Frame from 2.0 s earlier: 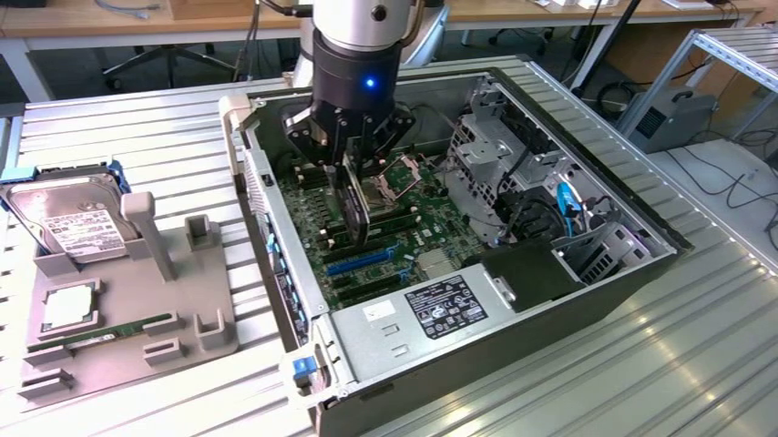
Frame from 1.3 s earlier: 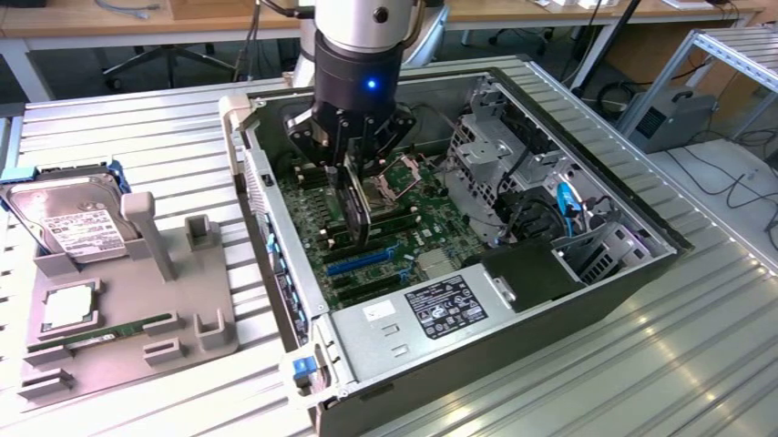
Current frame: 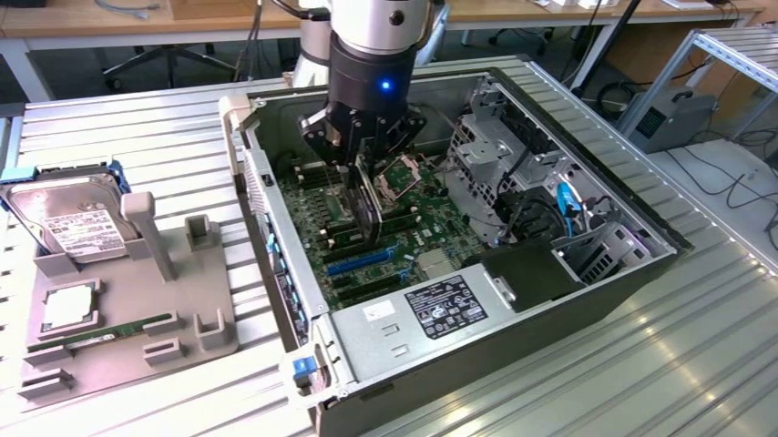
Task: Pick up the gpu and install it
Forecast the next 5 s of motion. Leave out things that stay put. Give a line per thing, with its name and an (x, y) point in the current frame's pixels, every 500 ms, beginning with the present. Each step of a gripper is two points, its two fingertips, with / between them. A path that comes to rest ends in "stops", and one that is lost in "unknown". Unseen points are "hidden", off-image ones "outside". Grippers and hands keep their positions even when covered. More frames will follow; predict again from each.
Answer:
graphics card: (360, 189) (369, 188) (377, 186) (384, 185) (390, 183) stops
gripper: (367, 180)/(354, 183) (376, 179)/(362, 181) (383, 177)/(370, 180) (390, 176)/(377, 178) (395, 175)/(383, 177) stops

